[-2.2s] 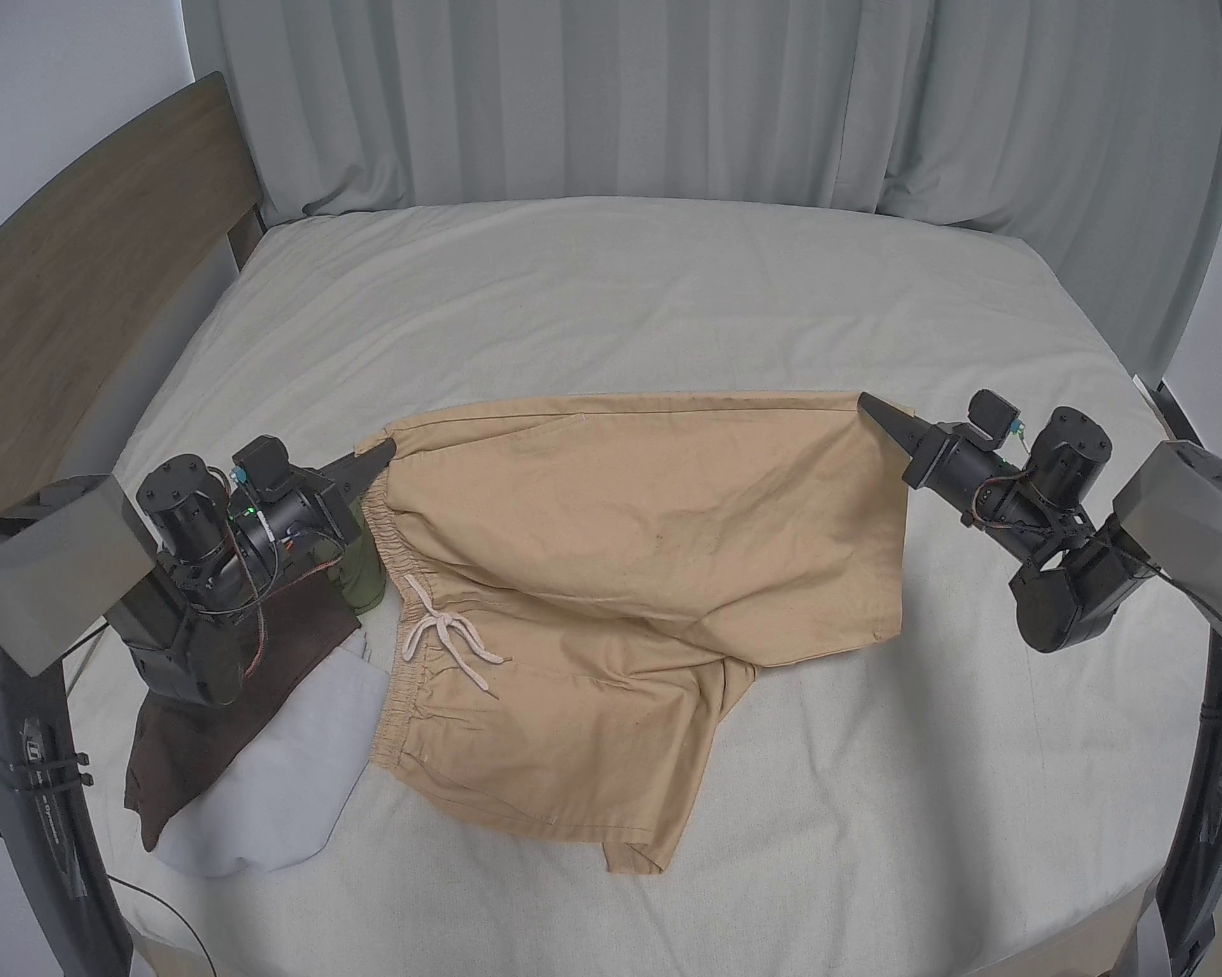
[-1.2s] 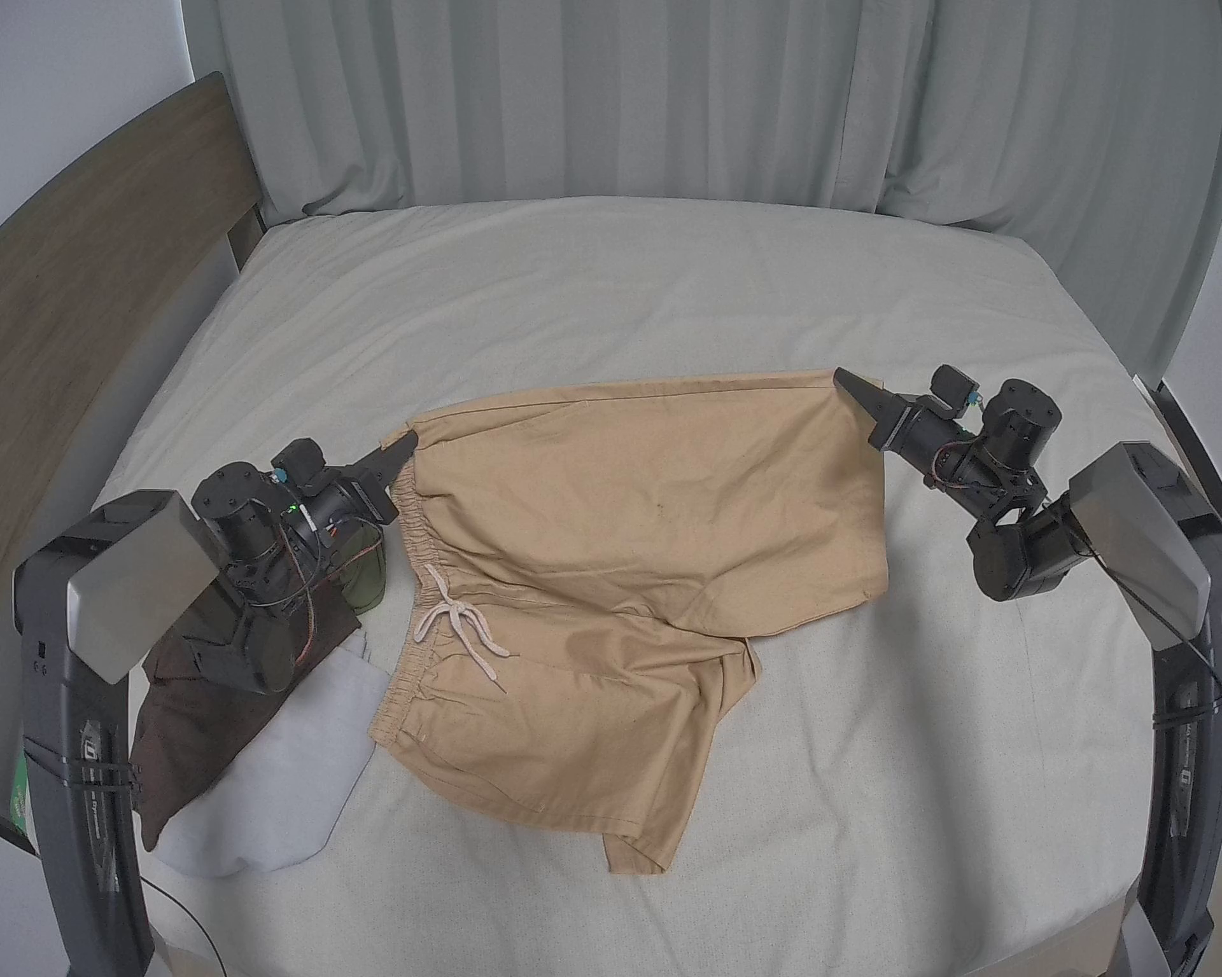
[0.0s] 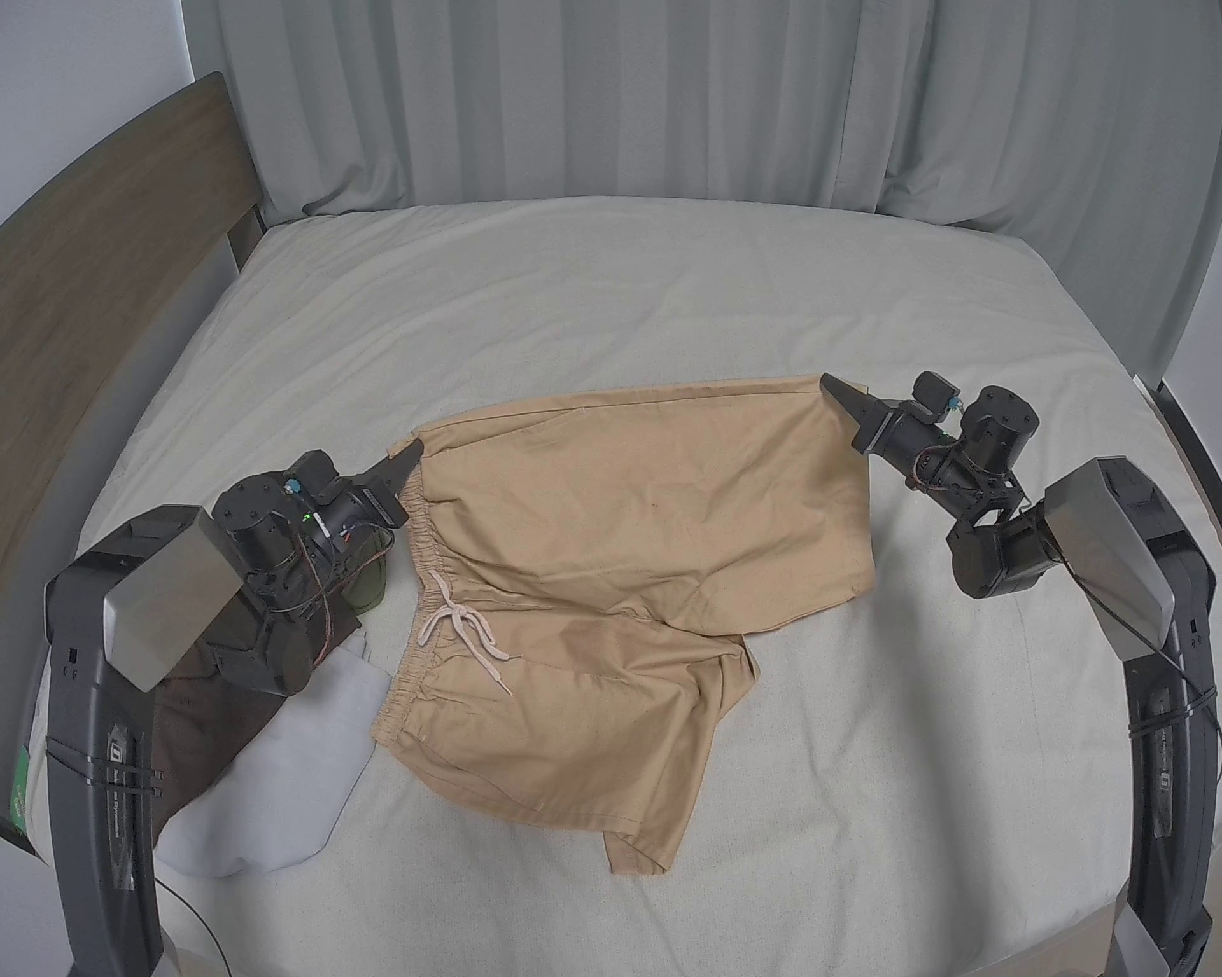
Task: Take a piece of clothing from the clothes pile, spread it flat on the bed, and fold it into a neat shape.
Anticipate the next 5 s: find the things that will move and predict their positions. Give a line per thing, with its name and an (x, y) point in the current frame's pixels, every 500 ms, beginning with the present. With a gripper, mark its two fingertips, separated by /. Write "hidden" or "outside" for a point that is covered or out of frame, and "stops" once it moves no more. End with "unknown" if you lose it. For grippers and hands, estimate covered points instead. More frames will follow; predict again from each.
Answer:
tan drawstring shorts: (611, 588) (592, 614) stops
robot's left gripper: (416, 448)/(419, 447) (398, 452)/(446, 442) (394, 498)/(443, 486) (373, 546)/(416, 550) (357, 524)/(408, 559) (359, 517)/(416, 568) stops
robot's right gripper: (827, 377)/(829, 377) (809, 386)/(851, 390) (795, 453)/(840, 452) (787, 562)/(837, 544) (772, 623)/(823, 599) (758, 642)/(811, 620) (740, 659)/(795, 637) (724, 665)/(779, 647) (745, 660)/(748, 659) (751, 659)/(753, 658) (723, 622)/(726, 621)

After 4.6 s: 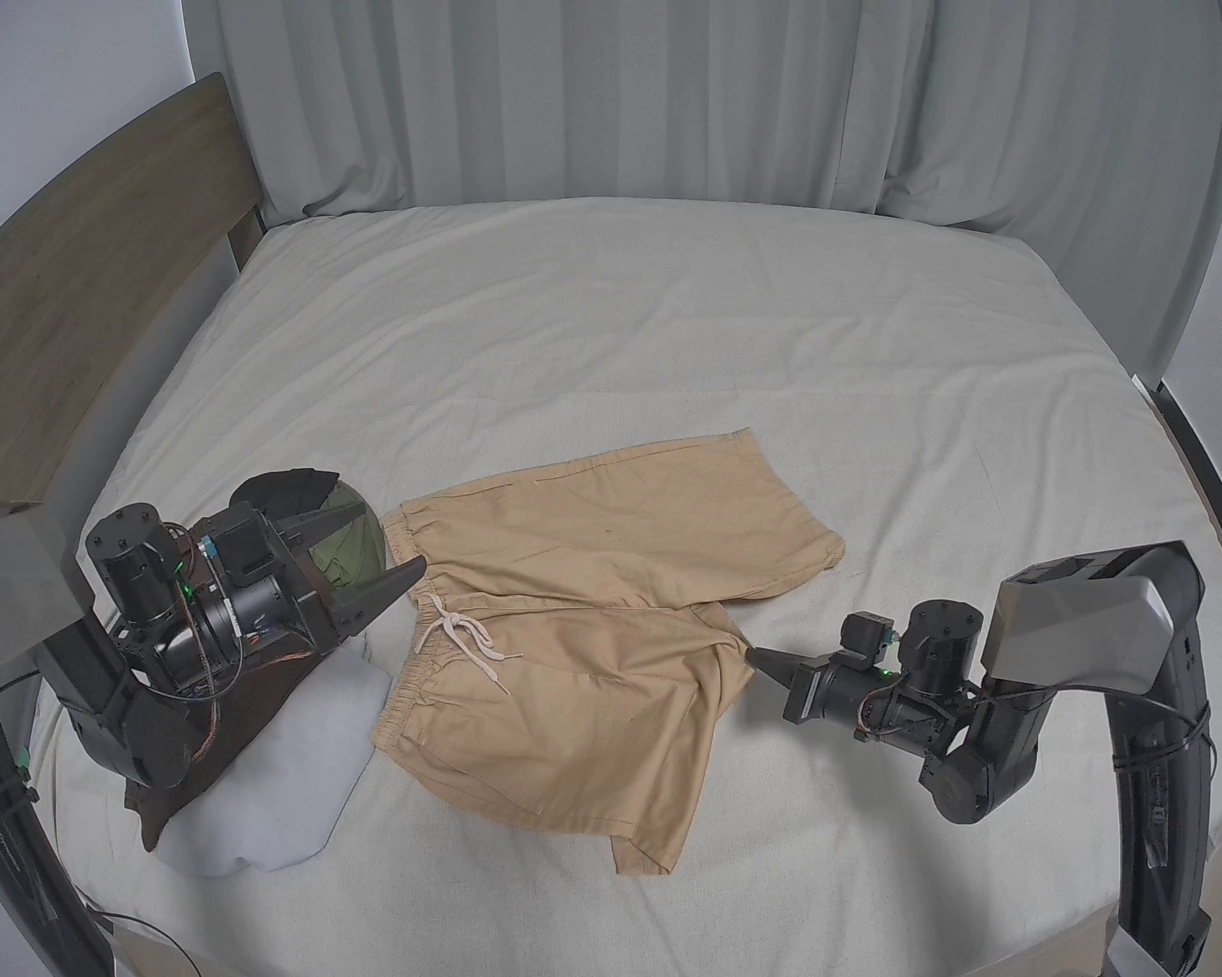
robot's left gripper: (364, 510)/(422, 564) (366, 511)/(423, 565) (372, 517)/(430, 571) (375, 521)/(432, 575) stops
robot's right gripper: (750, 649)/(752, 649) (714, 616)/(716, 615) (667, 573)/(669, 572) (632, 610)/(639, 609) (643, 652)/(701, 628) (705, 710)/(761, 684) (691, 757)/(743, 731) (712, 733)/(715, 732) (758, 673)/(761, 671) (748, 715)/(751, 714) (744, 770)/(795, 720)

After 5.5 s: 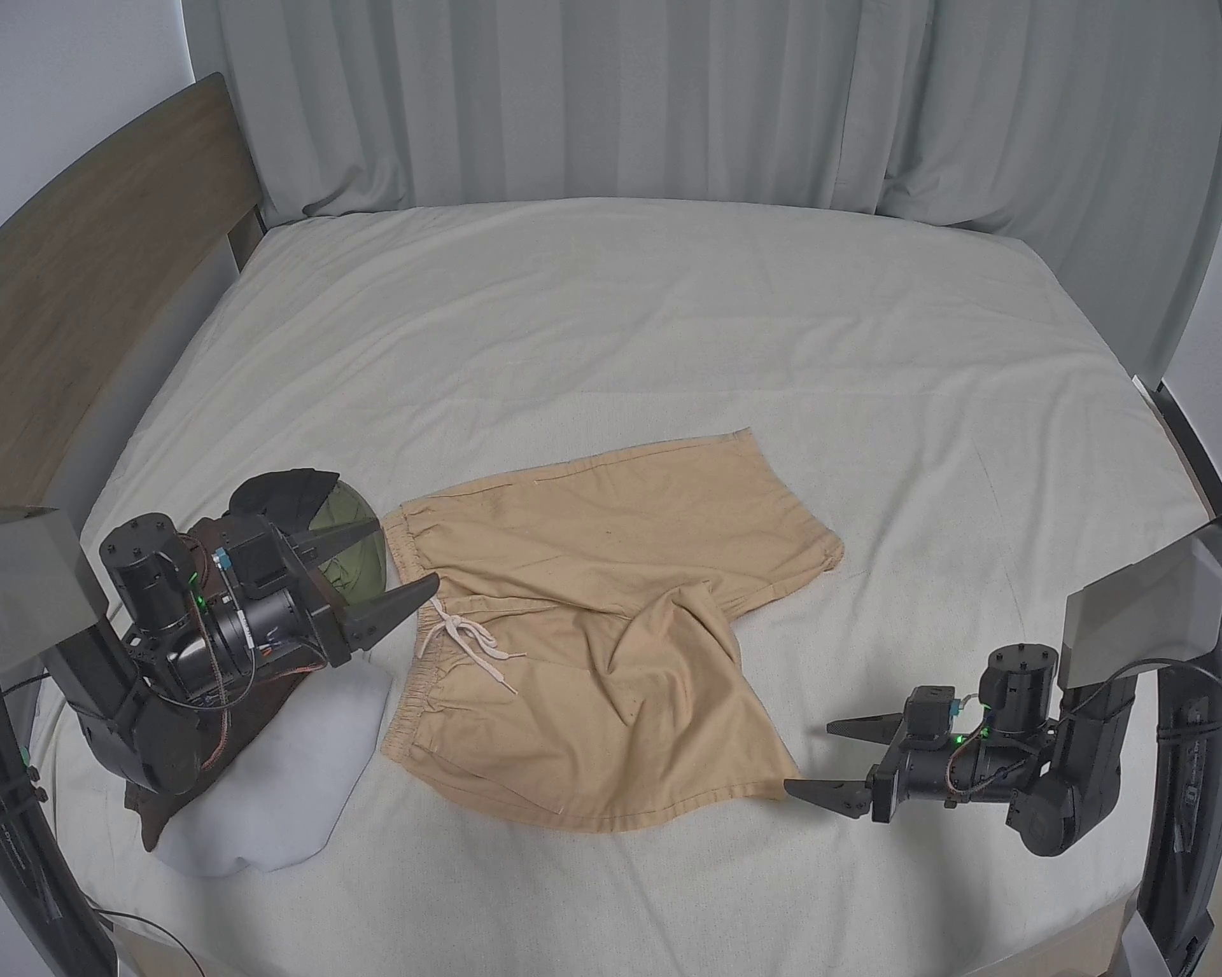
robot's right gripper: (787, 779)/(829, 724) (786, 799)/(824, 743) (769, 807)/(803, 749) (779, 787)/(784, 779) (803, 740)/(805, 737) (840, 662)/(843, 659) (816, 602)/(819, 599) (742, 689)/(745, 685) (700, 767)/(708, 756) (693, 853)/(739, 783) (746, 845)/(798, 779)

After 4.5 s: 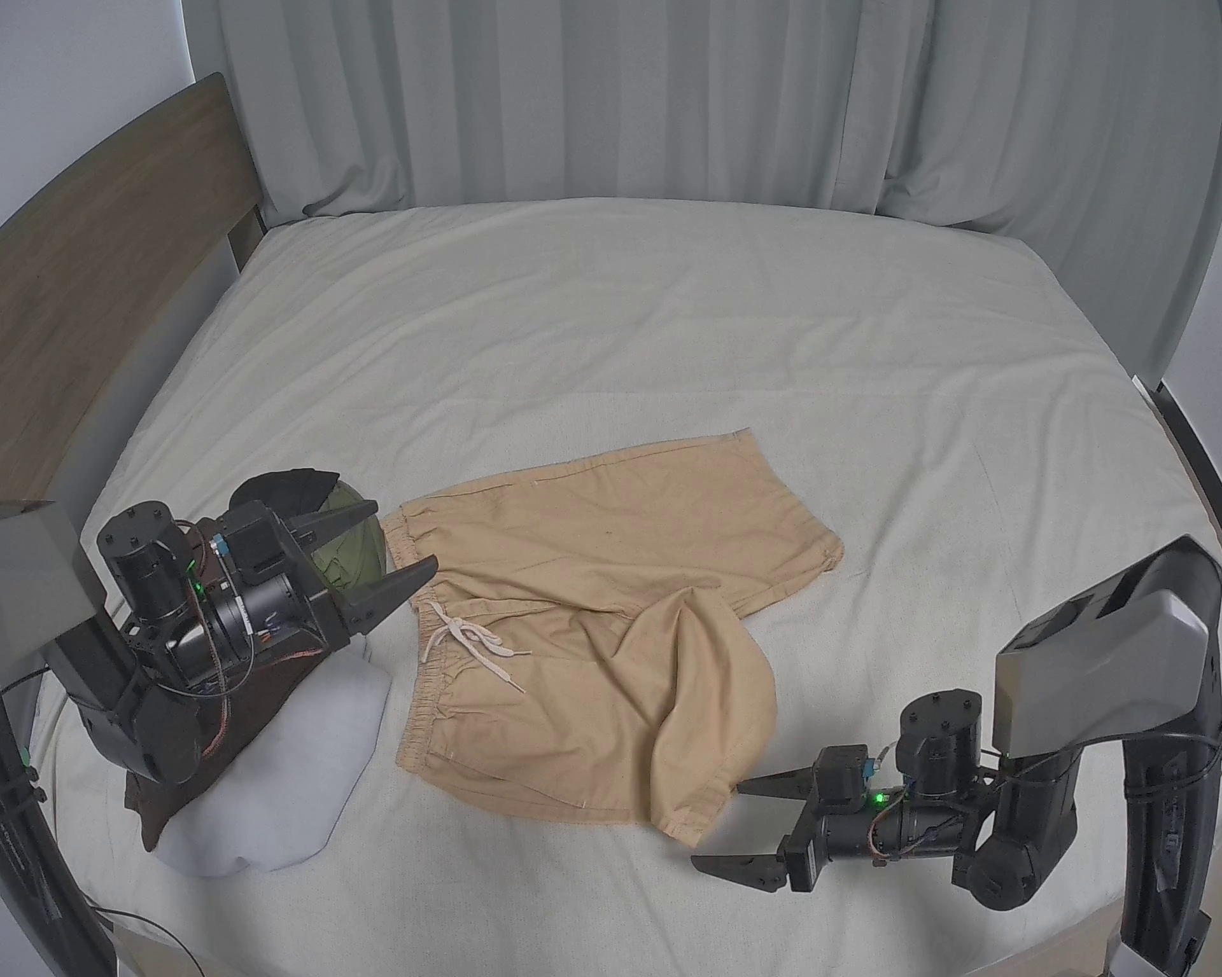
robot's left gripper: (377, 509)/(434, 564) (389, 505)/(447, 565) (391, 481)/(449, 540) (407, 496)/(465, 558) (385, 490)/(442, 548) (399, 505)/(457, 566) (398, 503)/(455, 562) (393, 492)/(450, 552) (412, 483)/(471, 541) (388, 482)/(447, 539) (384, 478)/(443, 534)
robot's right gripper: (693, 853)/(739, 783) (746, 845)/(798, 779) (754, 779)/(809, 730) (752, 752)/(810, 726) (750, 756)/(809, 740) (735, 753)/(792, 747) (736, 754)/(792, 753) (727, 736)/(782, 744) (707, 734)/(760, 747) (708, 731)/(763, 745) (720, 706)/(767, 721)

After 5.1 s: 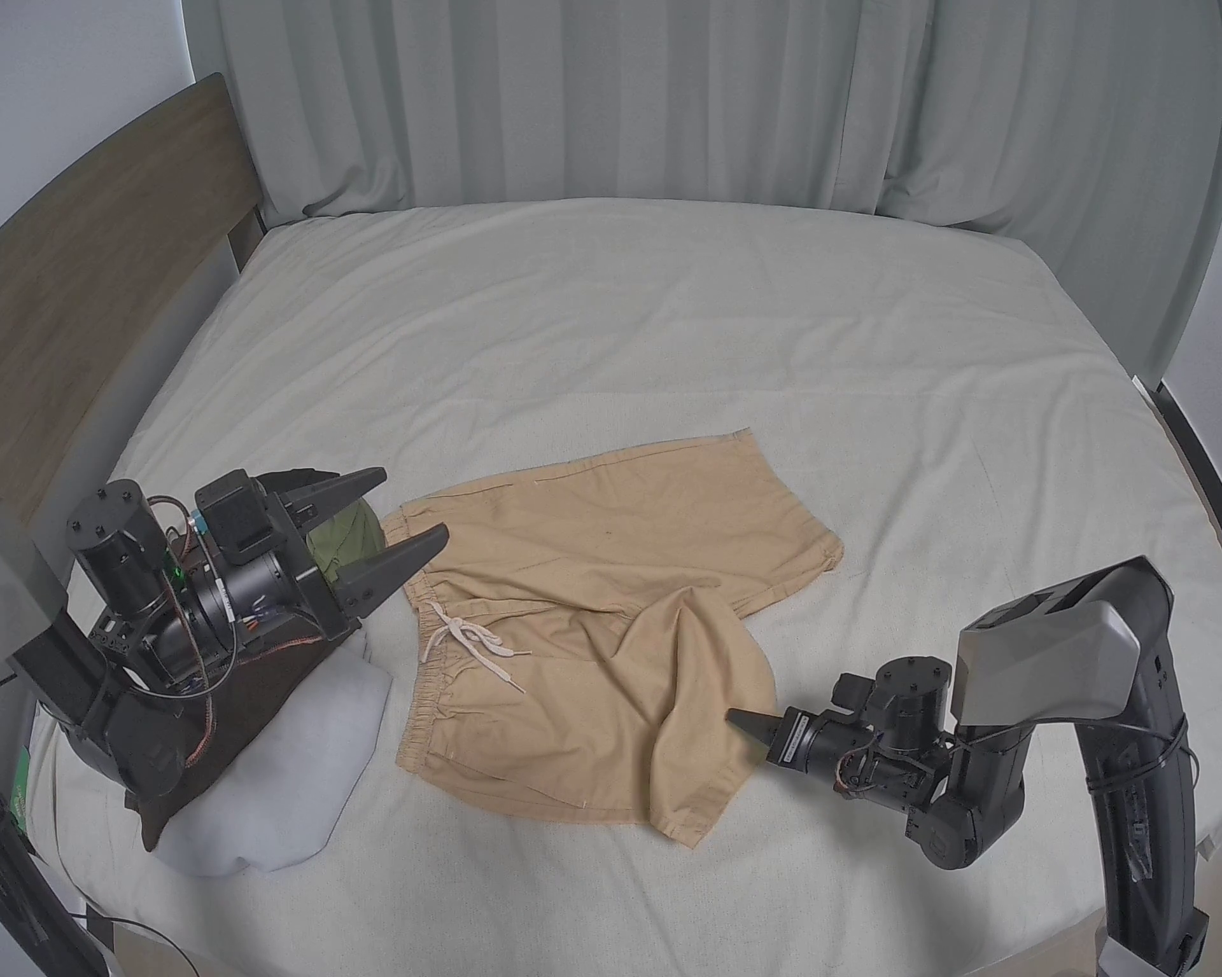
robot's left gripper: (384, 478)/(443, 534) (385, 480)/(443, 536) (386, 487)/(445, 543) (386, 493)/(443, 548) stops
robot's right gripper: (731, 708)/(760, 717) (779, 677)/(782, 677) (820, 639)/(823, 639) (821, 611)/(824, 611) (814, 609)/(817, 608) (806, 610)/(860, 601) (833, 675)/(880, 667) (811, 722)/(854, 729) (783, 730)/(823, 751) (809, 737)/(814, 741) (829, 731)/(832, 732)

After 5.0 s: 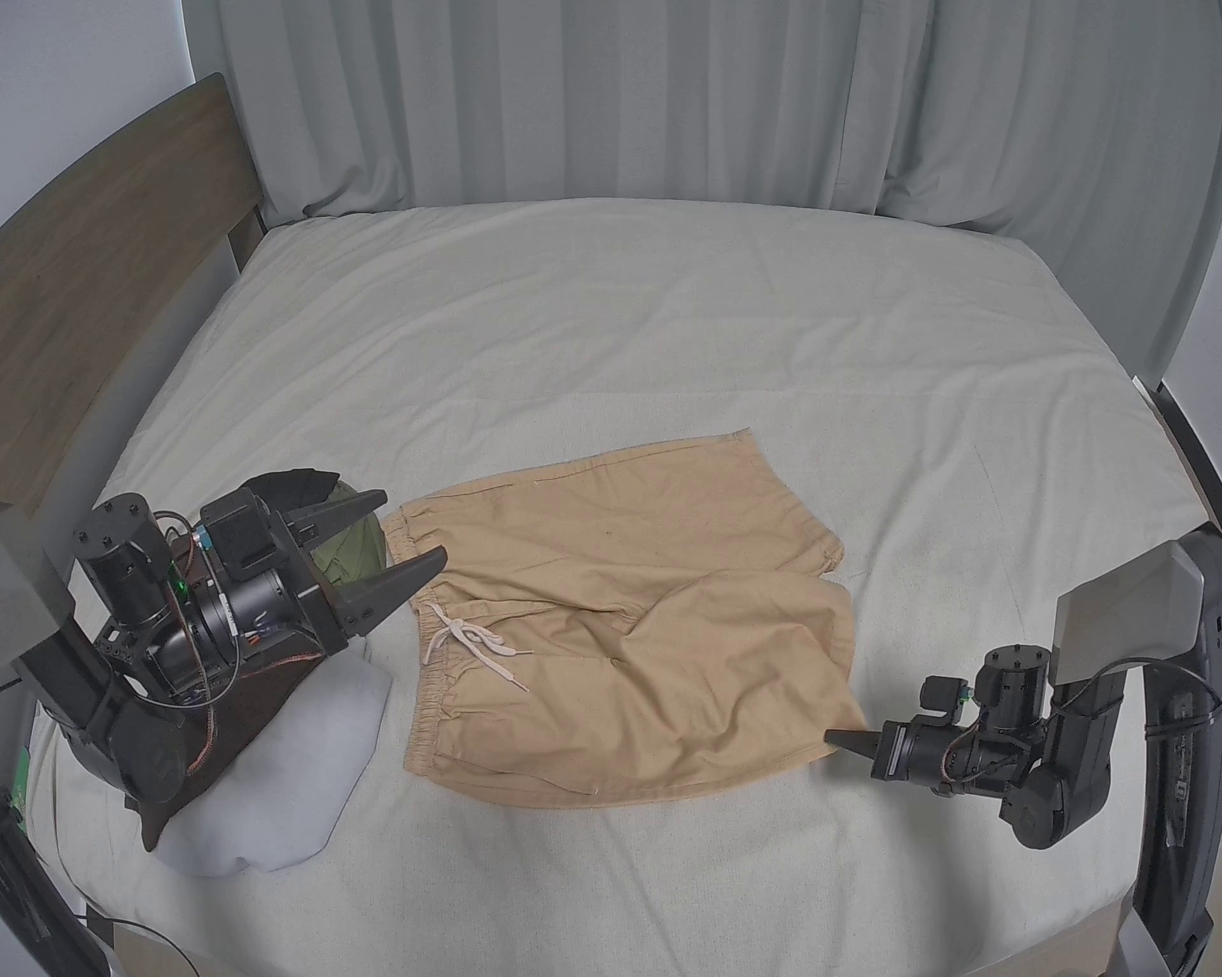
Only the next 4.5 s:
robot's left gripper: (385, 500)/(442, 556) (383, 501)/(440, 556) (380, 502)/(436, 557) (376, 509)/(432, 563) (372, 512)/(426, 565) (365, 528)/(419, 578) (367, 639)/(409, 683) (376, 712)/(414, 742) (391, 749)/(431, 764) (409, 758)/(454, 763)
robot's right gripper: (829, 731)/(832, 732) (821, 733)/(862, 731) (844, 699)/(881, 713) (830, 732)/(868, 750) (840, 702)/(867, 742) (857, 713)/(859, 715) stops

